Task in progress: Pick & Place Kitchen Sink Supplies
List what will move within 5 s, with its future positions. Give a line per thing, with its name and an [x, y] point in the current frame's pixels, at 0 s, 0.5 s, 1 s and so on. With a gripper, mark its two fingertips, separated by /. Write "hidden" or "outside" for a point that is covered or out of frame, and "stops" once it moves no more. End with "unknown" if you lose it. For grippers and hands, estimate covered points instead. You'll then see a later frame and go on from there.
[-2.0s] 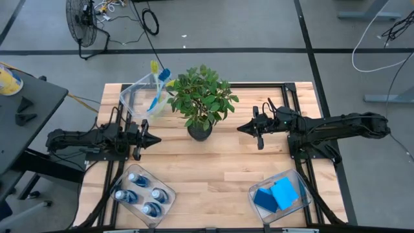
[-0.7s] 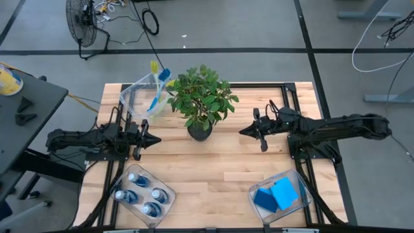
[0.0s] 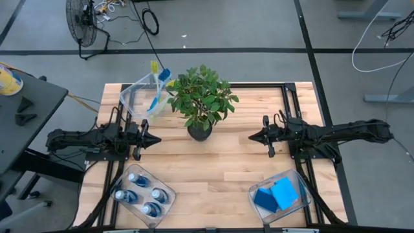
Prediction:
robot's right gripper: [249, 138]/[249, 138] [252, 136]/[252, 135] [255, 141]/[255, 140] [258, 143]/[258, 143] stops

